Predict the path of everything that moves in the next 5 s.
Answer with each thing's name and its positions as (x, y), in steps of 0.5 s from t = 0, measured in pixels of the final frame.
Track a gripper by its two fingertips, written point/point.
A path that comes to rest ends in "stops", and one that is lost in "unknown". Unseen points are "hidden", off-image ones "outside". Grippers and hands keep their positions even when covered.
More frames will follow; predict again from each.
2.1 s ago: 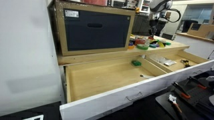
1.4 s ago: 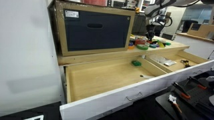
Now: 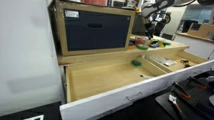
gripper: (152, 38)/(150, 40) (153, 36)/(149, 39) (152, 38)/(149, 41) (155, 42)/(154, 43) (152, 40)/(152, 40) (152, 40)/(152, 40) (151, 41)/(151, 41) (149, 41)/(149, 41) (152, 42)/(152, 42) (151, 43)/(151, 43) (149, 43)/(149, 43)

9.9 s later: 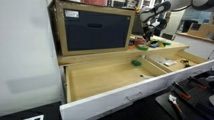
gripper: (149, 41)/(148, 42) (155, 29)/(150, 30) (156, 29)/(149, 29) (156, 30)/(149, 30) (154, 35)/(148, 36) (153, 44)/(151, 44) (152, 45)/(152, 45) stops

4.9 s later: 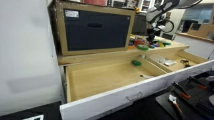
small red tape roll: (148, 45) (149, 45) (151, 44) (150, 45) (151, 45) (154, 45) stops
teal tape roll: (152, 47) (154, 46) (156, 46) (155, 45) (156, 46) (158, 46) stops
purple tape roll: (156, 45) (158, 45) (160, 45) (160, 45) (160, 45) (162, 45) stops
yellow and black striped tape roll: (162, 44) (162, 44) (165, 44) stops
gripper: (151, 45)/(150, 45) (152, 44)/(152, 44) (155, 44)/(155, 44) (154, 44)/(154, 44) (154, 44)/(154, 44) (159, 44)/(159, 44) (160, 41)/(160, 42) (177, 35)/(177, 35) (177, 34)/(177, 34) (171, 33)/(171, 33) (158, 37)/(157, 37)

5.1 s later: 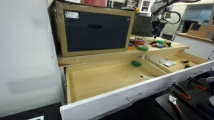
small red tape roll: (154, 45) (154, 45) (154, 45) (155, 45) (154, 44) (153, 44) (154, 45) (157, 46) (160, 47) (156, 58) (158, 61)
gripper: (155, 38)/(155, 38) (150, 40)/(150, 40) (157, 42)/(157, 42) (153, 43)/(152, 44) (153, 44)/(153, 44) (150, 45)/(150, 45) (148, 46)/(148, 46) (149, 46)/(149, 46) (154, 48)/(154, 48) (159, 48)/(159, 48) (159, 48)/(159, 48)

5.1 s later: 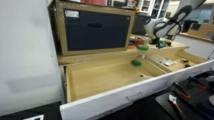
gripper: (159, 48)/(159, 48) (159, 48)/(159, 48) (162, 50)/(162, 50) (165, 53)/(165, 55) (165, 53)/(165, 55) (162, 52)/(162, 57) (163, 58)/(162, 63) (162, 58)/(160, 61) (164, 56)/(163, 58) stops

